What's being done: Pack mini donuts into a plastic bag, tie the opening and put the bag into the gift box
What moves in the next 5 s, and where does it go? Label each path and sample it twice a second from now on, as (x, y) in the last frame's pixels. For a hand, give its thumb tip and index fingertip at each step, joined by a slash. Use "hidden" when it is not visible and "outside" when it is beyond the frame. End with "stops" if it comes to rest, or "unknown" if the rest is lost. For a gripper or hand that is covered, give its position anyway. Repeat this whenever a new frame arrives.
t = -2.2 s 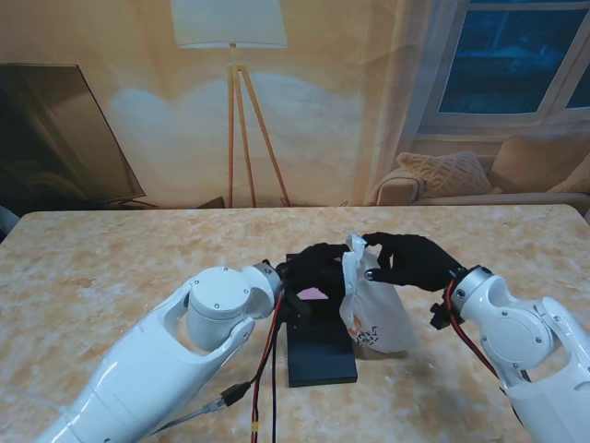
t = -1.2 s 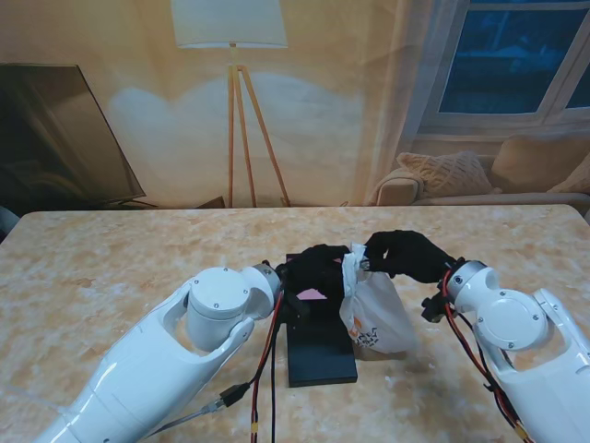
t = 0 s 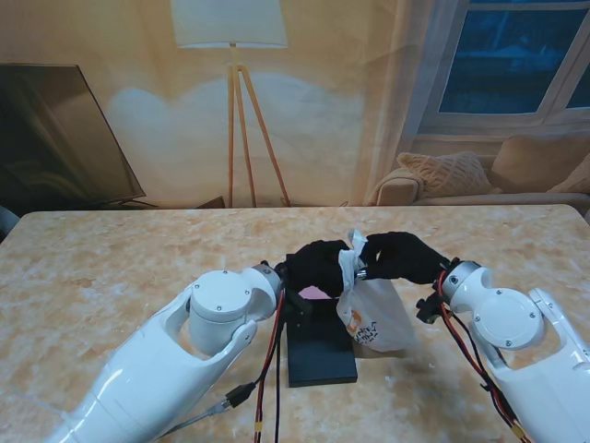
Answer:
left hand: (350, 268)/(353, 255) (349, 269)/(353, 256) (350, 272)/(357, 263) (348, 274)/(352, 262) (347, 278)/(350, 263) (344, 281)/(347, 265) (340, 275)/(343, 265) (348, 264)/(359, 250) (356, 272)/(368, 256) (360, 276)/(370, 261) (363, 278)/(366, 267)
right hand: (359, 274)/(361, 258) (360, 272)/(367, 256) (367, 274)/(370, 251) (376, 275)/(380, 251) (383, 275)/(388, 252) (389, 275)/(393, 253) (391, 275)/(395, 253) (390, 275)/(395, 253) (386, 272)/(391, 250) stops

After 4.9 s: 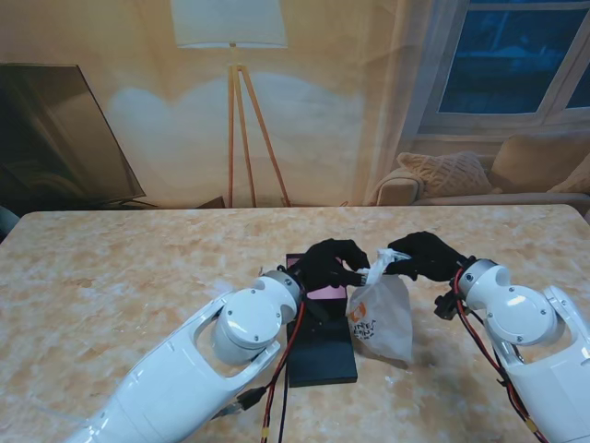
left hand: (364, 279)/(368, 268) (360, 273)/(357, 263) (351, 269)/(349, 260) (348, 271)/(344, 260) (343, 275)/(340, 264) (337, 276)/(339, 262) (344, 271)/(356, 254) (349, 282)/(361, 272) (352, 283)/(356, 274) (349, 288)/(353, 277) (346, 296)/(350, 282)
right hand: (383, 269)/(388, 247) (382, 271)/(387, 249) (386, 286)/(389, 263) (394, 290)/(395, 267) (394, 288)/(396, 265) (393, 285)/(396, 263) (391, 286)/(394, 263) (392, 286)/(395, 263) (393, 286)/(396, 264) stops

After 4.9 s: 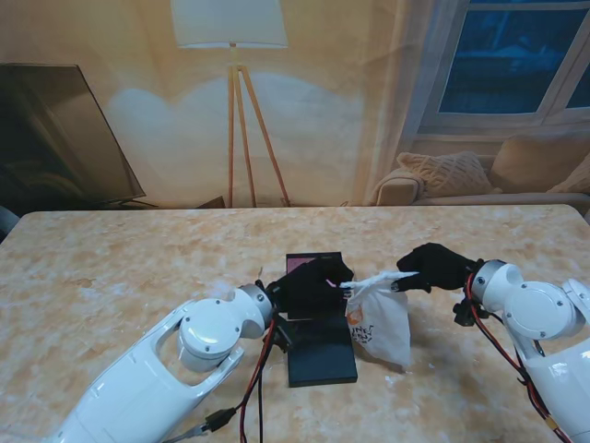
left hand: (347, 293)/(350, 279) (343, 312)/(350, 296) (337, 326)/(346, 309) (341, 330)/(349, 313) (344, 331)/(352, 314) (346, 334)/(353, 315) (347, 340)/(354, 322) (346, 347)/(354, 328) (343, 350)/(353, 332) (342, 346)/(352, 331) (347, 334)/(358, 322)
right hand: (395, 287)/(398, 266) (396, 285)/(401, 266) (398, 275)/(405, 259) (395, 268)/(402, 254) (387, 266)/(384, 256) (388, 260)/(382, 250) (390, 260)/(386, 251) (393, 265)/(391, 256) (395, 270)/(393, 261) (398, 277)/(396, 266) (399, 284)/(397, 268)

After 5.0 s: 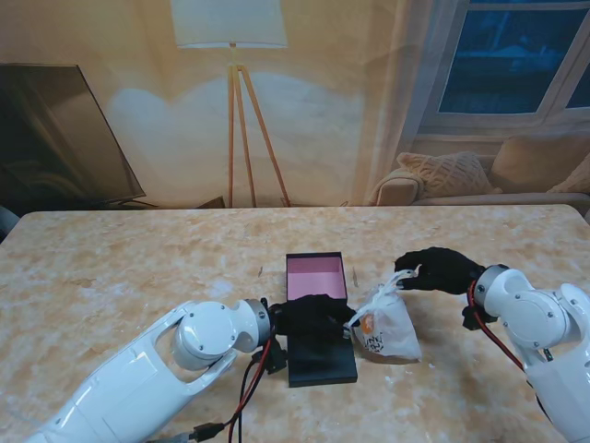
white plastic bag with orange logo: (386, 324) (386, 323) (385, 320) (385, 320) (385, 319) (385, 319) (385, 320) (385, 325) (385, 336) (384, 340) (384, 341)
left hand: (347, 334)/(358, 322) (344, 321)/(358, 301) (336, 323)/(348, 305) (337, 319)/(346, 294) (337, 316)/(345, 283) (361, 302)/(365, 270) (368, 311)/(377, 276) (372, 324)/(386, 288) (372, 333)/(393, 305) (372, 332)/(391, 310) (377, 333)/(390, 319)
right hand: (399, 284)/(397, 268) (399, 279)/(396, 261) (399, 271)/(395, 255) (399, 271)/(395, 255) (398, 271)/(395, 255) (401, 264)/(399, 248) (404, 263)/(404, 248) (407, 262)/(407, 248) (409, 259)/(410, 246) stops

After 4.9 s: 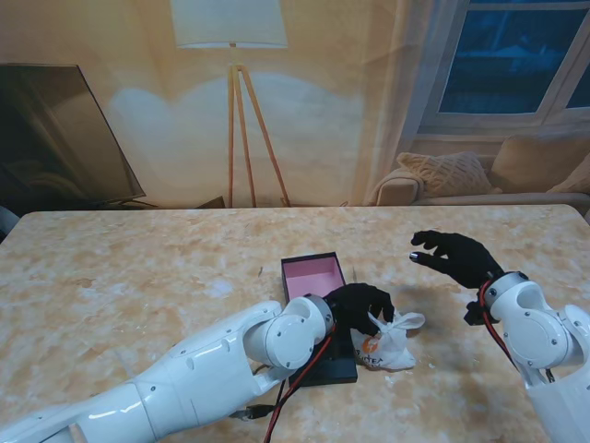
white plastic bag with orange logo: (384, 341) (384, 341) (384, 341) (389, 337) (394, 342) (378, 302) (338, 251) (321, 241) (315, 261) (313, 272) (313, 275)
left hand: (376, 333)/(390, 318) (378, 333)/(390, 321) (381, 333)/(390, 323) (386, 327)/(395, 317) (386, 307)/(394, 297) (369, 265)/(375, 256) (329, 219)/(335, 210) (311, 211)/(316, 202) (305, 238)/(311, 230) (300, 260)/(307, 252) (300, 264)/(311, 250)
right hand: (412, 257)/(413, 243) (413, 256)/(414, 242) (415, 255)/(415, 241) (417, 253)/(417, 240) (417, 252)/(418, 239) (416, 250)/(416, 237) (406, 249)/(406, 237) (393, 253)/(393, 243) (379, 260)/(378, 252) (373, 263)/(374, 256) (374, 263)/(375, 255)

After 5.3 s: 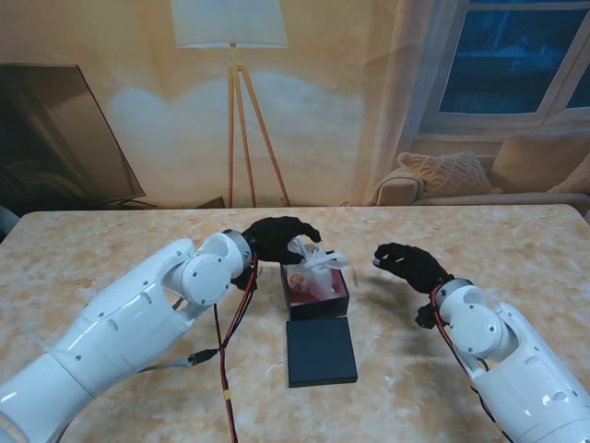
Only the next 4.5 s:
left hand: (301, 259)/(318, 240) (306, 275)/(324, 263) (310, 274)/(313, 261) (312, 276)/(314, 263) (318, 278)/(322, 266) (320, 278)/(328, 263) (322, 273)/(332, 247) (320, 277)/(327, 256) (317, 282)/(322, 266) (316, 284)/(319, 271)

